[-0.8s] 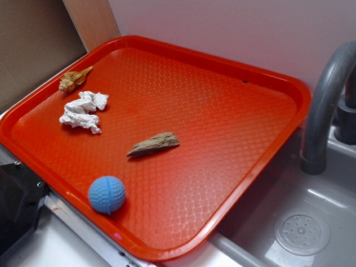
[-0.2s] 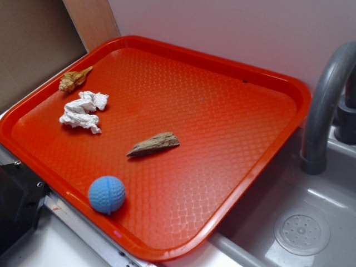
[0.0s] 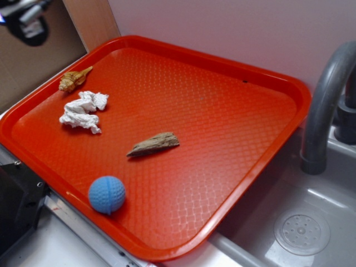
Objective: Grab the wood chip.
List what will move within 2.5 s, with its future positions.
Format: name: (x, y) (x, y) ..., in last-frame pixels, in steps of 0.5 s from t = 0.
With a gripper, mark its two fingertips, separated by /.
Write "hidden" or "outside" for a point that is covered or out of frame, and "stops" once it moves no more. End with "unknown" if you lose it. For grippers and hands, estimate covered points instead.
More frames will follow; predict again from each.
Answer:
robot's right gripper: (14, 14)/(40, 28) (90, 41)/(115, 59) (132, 82)/(158, 105) (144, 114)/(167, 139) (152, 131)/(170, 157) (156, 136)/(167, 151)

